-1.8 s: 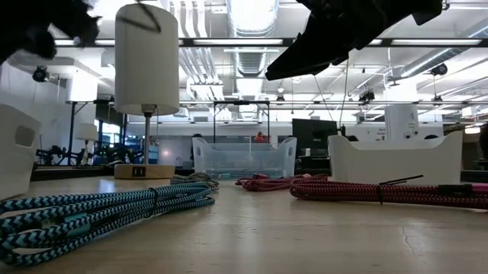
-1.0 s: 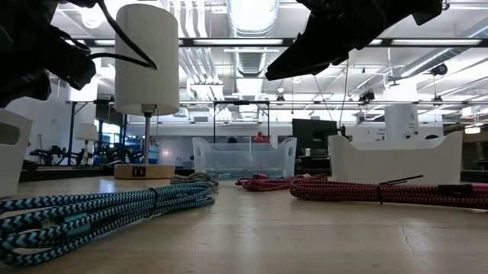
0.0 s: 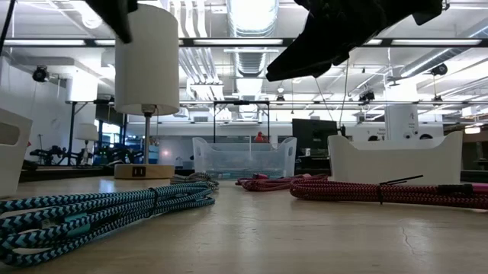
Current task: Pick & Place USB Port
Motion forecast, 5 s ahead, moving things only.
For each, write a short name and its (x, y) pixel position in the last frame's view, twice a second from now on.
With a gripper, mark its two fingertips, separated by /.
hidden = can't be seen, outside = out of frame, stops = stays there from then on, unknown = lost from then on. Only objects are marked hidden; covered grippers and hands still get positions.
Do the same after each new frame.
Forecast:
black-and-white braided USB cable: (194, 183) (194, 183) (194, 183) (194, 183) (194, 183) (194, 184) (174, 179) (155, 121) (109, 63) (40, 38) (8, 30)
robot's left gripper: (128, 39)/(126, 35) (180, 74)/(175, 70) (206, 110)/(201, 107) (214, 112)/(211, 109) (215, 145)/(209, 150) (208, 175)/(200, 185) (204, 182)/(203, 182) (201, 122)/(200, 123) (167, 59)/(167, 58) (60, 37)/(58, 36) outside

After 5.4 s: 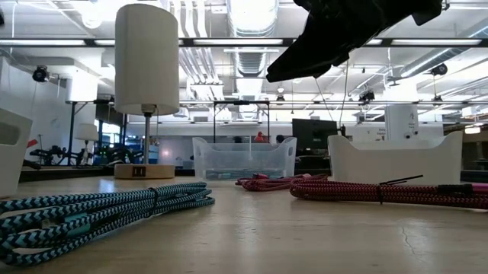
blue braided USB cable: (99, 215) (99, 215) (99, 215) (99, 215) (99, 215) (99, 215) (99, 215) (104, 208) (111, 200) (126, 185) (175, 148)
robot's left gripper: outside outside outside outside (107, 10)/(107, 1) (153, 34)/(154, 26) (184, 108)/(187, 98) (193, 165)/(199, 157) (195, 195)/(200, 193) (210, 189)/(210, 189) (244, 113)/(244, 113)
robot's right gripper: (270, 73)/(269, 79) (270, 73)/(269, 78) (270, 73)/(269, 78) (270, 73)/(269, 78) (270, 73)/(269, 79) (270, 82)/(269, 87) (272, 91)/(271, 96) (284, 106)/(283, 111) stops

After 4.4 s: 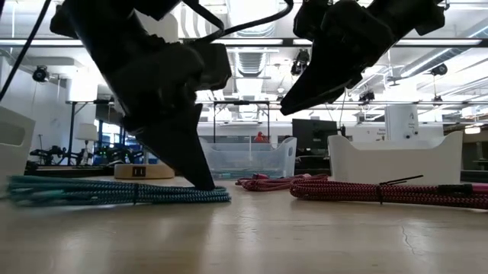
blue braided USB cable: (116, 193) (165, 155) (215, 118) (244, 114) (244, 148) (244, 165) (243, 170) stops
red braided USB cable: (392, 193) (392, 193) (392, 193) (392, 193) (392, 193) (392, 193) (392, 193) (392, 193) (391, 160) (389, 126) (390, 110)
robot's left gripper: (206, 193)/(207, 193) (238, 131)/(238, 131) (248, 79)/(248, 79) (274, 78)/(274, 78) (265, 137)/(266, 138) (262, 149)/(264, 151) (259, 97)/(263, 97) (261, 59)/(264, 57) (266, 45)/(269, 42) (263, 48)/(266, 44) (262, 49)/(266, 45)
robot's right gripper: (284, 106)/(283, 111) (284, 106)/(283, 111) (287, 110)/(286, 114) (287, 109)/(286, 114) (287, 110)/(286, 115) (288, 112)/(287, 116) (312, 124)/(308, 132) (336, 132)/(329, 142) (327, 198)/(322, 197) (337, 157)/(336, 157) (362, 88)/(362, 89)

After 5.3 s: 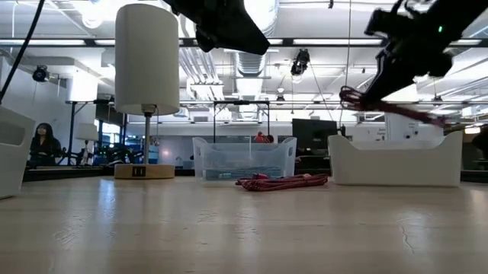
red braided USB cable: (392, 108) (388, 138) (385, 149) hidden hidden hidden hidden hidden hidden hidden hidden
red braided USB cable: (284, 183) (284, 183) (284, 183) (284, 183) (284, 183) (284, 183) (284, 183) (286, 183) (292, 183) (306, 174) (327, 152)
robot's left gripper: (262, 50)/(266, 46) (262, 50)/(265, 46) (262, 50)/(266, 46) (260, 55)/(264, 51) (256, 74)/(261, 69) (279, 92)/(283, 86) (282, 151)/(289, 152) (266, 183)/(272, 187) (270, 194)/(271, 194) (277, 171)/(277, 171) (307, 133)/(307, 133)
robot's right gripper: (362, 104)/(362, 103) (365, 135)/(365, 134) (363, 156)/(363, 155) (354, 159)/(354, 156) (334, 124)/(334, 123) (337, 128)/(335, 127) (337, 128)/(336, 128) (337, 128)/(335, 128) (334, 126)/(333, 126) (340, 123)/(337, 125) (352, 118)/(340, 121)

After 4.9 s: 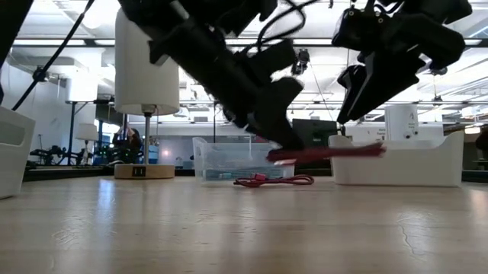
red braided USB cable: (326, 154) (331, 144) (337, 134) (342, 126) (347, 126) (366, 123) (379, 129) (384, 155) hidden hidden hidden
robot's left gripper: (298, 146)/(298, 146) (323, 107)/(323, 107) (315, 112)/(315, 112) (317, 110)/(317, 110) (315, 107)/(320, 108) (304, 101)/(311, 104) (297, 109)/(304, 112) (289, 117)/(297, 120) (288, 119)/(295, 122) (286, 123)/(293, 126) (276, 132)/(283, 135)
robot's right gripper: (351, 118)/(341, 121) (343, 120)/(334, 119) (340, 121)/(337, 120) (339, 121)/(338, 121) (338, 120)/(338, 120) (355, 103)/(355, 103) (375, 132)/(375, 132) (382, 154)/(382, 154) (383, 156)/(383, 155) (369, 129)/(369, 129) (393, 90)/(389, 99)

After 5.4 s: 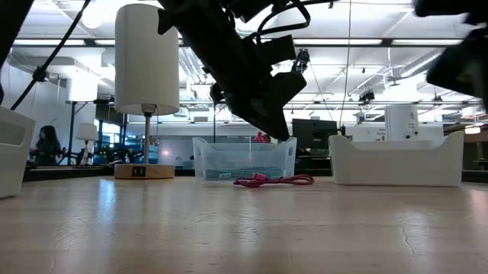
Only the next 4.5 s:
blue braided USB cable: hidden hidden hidden hidden (465, 65) (428, 64) (371, 60) (329, 43) (285, 40) (287, 42)
robot's left gripper: (276, 132)/(283, 134) (277, 133)/(285, 135) (280, 138)/(288, 140) (282, 141)/(289, 142) (284, 119)/(289, 119) (277, 50)/(280, 48) (246, 17)/(249, 12) outside (266, 24)/(266, 7) (286, 37)/(290, 14)
robot's right gripper: outside outside outside outside outside (423, 73)/(422, 74) (343, 32)/(342, 34) (309, 15)/(309, 17) (265, 15)/(265, 17) (269, 21)/(269, 23)

